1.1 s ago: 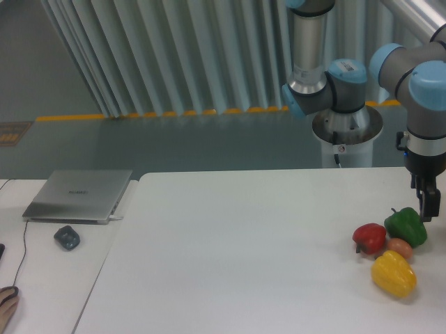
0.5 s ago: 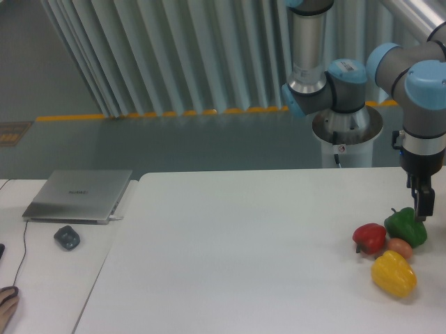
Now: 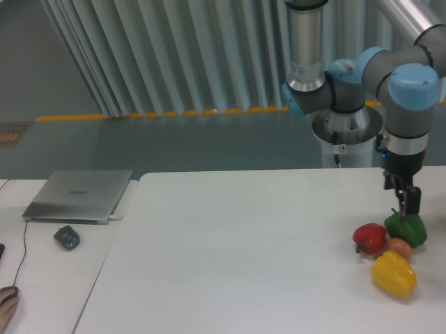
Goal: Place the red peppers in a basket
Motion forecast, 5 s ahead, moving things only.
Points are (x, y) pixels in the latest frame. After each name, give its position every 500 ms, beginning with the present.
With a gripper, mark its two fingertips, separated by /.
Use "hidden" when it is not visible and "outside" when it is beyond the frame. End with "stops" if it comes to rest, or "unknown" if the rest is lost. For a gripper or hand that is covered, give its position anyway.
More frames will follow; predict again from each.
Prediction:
red bell pepper: (369, 239) (369, 239) (369, 239) (369, 239) (369, 239) (369, 239) (366, 236) (368, 220) (393, 204) hidden hidden
gripper: (404, 217)/(390, 189) (388, 222)/(361, 198) (390, 230)/(358, 209) (381, 237)/(351, 215) (382, 240)/(352, 218) (386, 245)/(356, 224) (375, 240)/(367, 234) (364, 220)/(359, 216) (419, 200)/(413, 196) outside outside

